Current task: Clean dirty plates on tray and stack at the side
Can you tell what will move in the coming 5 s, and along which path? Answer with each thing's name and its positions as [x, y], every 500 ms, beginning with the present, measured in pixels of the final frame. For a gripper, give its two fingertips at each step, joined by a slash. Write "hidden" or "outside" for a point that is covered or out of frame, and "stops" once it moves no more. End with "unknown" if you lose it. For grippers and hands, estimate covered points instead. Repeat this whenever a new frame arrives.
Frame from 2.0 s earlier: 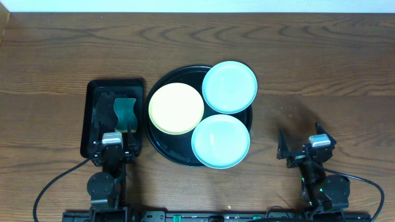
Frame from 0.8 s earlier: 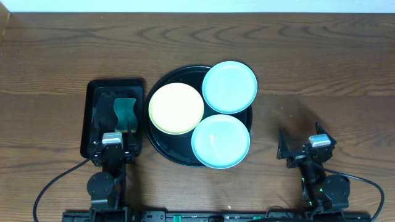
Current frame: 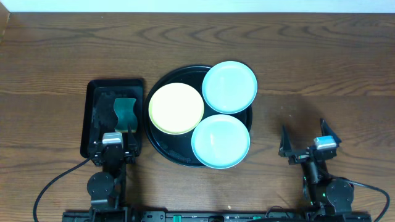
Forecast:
robot's left gripper: [101, 128]/[128, 127] [86, 121]/[116, 118] [88, 83]/[120, 84] [90, 63]/[121, 64] [99, 76]/[128, 77] [99, 78]/[129, 79] [88, 86]/[116, 79] [89, 87]/[116, 81] [89, 87]/[116, 80] [90, 88]/[116, 83] [103, 104]/[123, 100]
robot's right gripper: [284, 126]/[319, 120] [296, 122]/[337, 116] [304, 121]/[347, 112] [276, 70]/[312, 56] [253, 48]/[280, 41] [227, 67]/[242, 69] [208, 93]/[220, 94] [201, 105]/[210, 104] [200, 110]/[204, 110] [201, 108]/[201, 108] [201, 108]/[201, 108]

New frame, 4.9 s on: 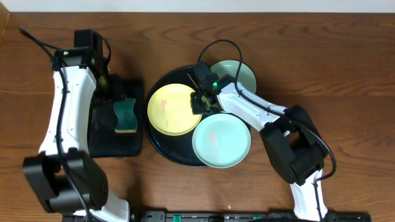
green and yellow sponge: [125, 115] [125, 115] [125, 115] [125, 114] [124, 102] [146, 99] [160, 106] [173, 110] [166, 111] [162, 111] [164, 106]
robot's left gripper: [99, 102]/[120, 98] [115, 116]/[130, 113] [122, 117]/[129, 115] [125, 115]/[127, 115] [122, 104]/[123, 104] [148, 96]/[149, 96] [162, 110]/[163, 110] [177, 111]/[179, 111] [155, 114]/[157, 113] [163, 115]/[164, 115] [166, 107]/[167, 106]

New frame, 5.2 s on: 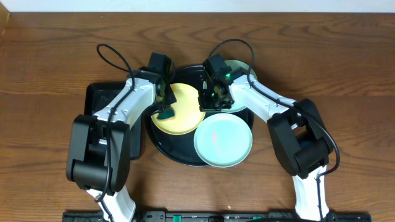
yellow plate: [178, 109] [178, 111] [178, 111] [178, 111] [179, 110] [184, 96] [185, 80] [188, 77] [183, 94] [182, 98] [180, 102]
green and yellow sponge: [165, 104] [169, 107] [160, 97] [144, 82] [118, 82] [112, 83] stops
robot's left gripper: [162, 106]/[163, 105] [183, 109]/[185, 108] [158, 104]/[160, 104] [146, 76]/[147, 75] [112, 81]/[113, 80] [107, 81]/[109, 81] stops
robot's right gripper: [204, 109]/[204, 109] [204, 109]/[204, 109] [204, 109]/[204, 109] [204, 108]/[204, 108] [203, 105]/[203, 105] [207, 87]/[207, 87] [203, 79]/[203, 79] [204, 72]/[204, 72] [204, 82]/[204, 82] [207, 85]/[207, 85] [207, 88]/[207, 88]

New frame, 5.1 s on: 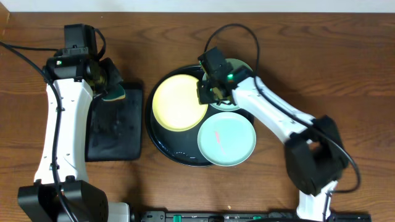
yellow plate: [180, 102] [178, 112] [177, 112] [177, 112] [177, 113] [177, 113] [177, 113] [177, 113] [177, 113] [179, 108] [183, 95]
green and yellow sponge: [112, 83] [113, 83] [117, 84] [127, 89] [150, 101] [173, 115] [173, 120] [173, 116] [157, 107] [146, 100] [138, 101]
robot's left gripper: [107, 82]/[109, 81] [107, 82]/[109, 81] [114, 82]/[116, 82] [117, 83]/[119, 83] [153, 104]/[154, 104] [171, 118]/[173, 117] [172, 119]/[174, 119] [172, 119]/[174, 118] [158, 98]/[160, 98] [128, 94]/[130, 93] [113, 100]/[114, 99]
robot's right gripper: [206, 94]/[206, 94] [195, 108]/[208, 105] [192, 106]/[201, 101] [198, 101]/[200, 100] [200, 103]/[200, 103] [200, 103]/[200, 103] [200, 103]/[200, 103] [200, 103]/[200, 103] [201, 104]/[201, 104] [202, 112]/[204, 111] [202, 107]/[202, 107]

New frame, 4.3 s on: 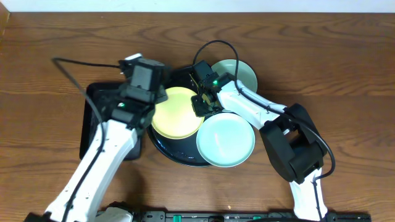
yellow plate: [177, 113] [181, 100] [185, 87] [190, 77] [195, 75] [199, 72] [238, 62] [276, 86] [287, 104] [284, 108] [285, 108]
green and yellow sponge: [150, 100] [141, 101] [132, 101] [125, 102] [125, 102] [125, 102] [125, 102] [125, 102] [125, 102] [126, 103] [127, 106]
robot's left gripper: [148, 85]/[149, 85] [113, 100]/[114, 99] [113, 100]/[115, 99] [113, 100]/[115, 99] [113, 100]/[115, 99] [113, 100]/[115, 99] [113, 100]/[115, 99] [113, 100]/[115, 99] [113, 100]/[115, 99] [116, 101]/[117, 100] [126, 103]/[127, 102]
robot's right gripper: [201, 111]/[205, 110] [201, 110]/[201, 110] [211, 85]/[211, 85] [209, 75]/[209, 75] [212, 71]/[212, 71] [206, 77]/[206, 77] [287, 53]/[287, 53] [328, 87]/[328, 87] [314, 111]/[315, 112] [302, 99]/[312, 102] [257, 116]/[268, 116]

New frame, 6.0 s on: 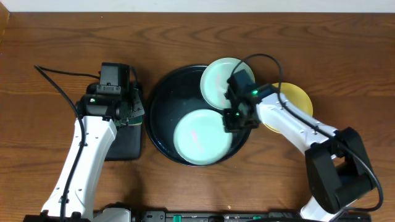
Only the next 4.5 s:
mint green plate: [203, 137] [193, 128] [189, 125] stops
green and yellow sponge: [131, 110] [133, 110] [145, 113] [165, 118] [184, 124] [175, 123] [181, 120] [185, 118] [179, 120] [188, 117]
robot's left gripper: [128, 107]/[130, 106] [128, 107]/[130, 106] [143, 107]/[145, 107] [173, 112]/[174, 112] [187, 125]/[189, 125] [172, 125]/[174, 125] [190, 126]/[191, 126] [181, 113]/[183, 113] [186, 128]/[188, 128] [188, 115]/[189, 115]
robot's right gripper: [230, 129]/[230, 129] [214, 124]/[218, 124] stops

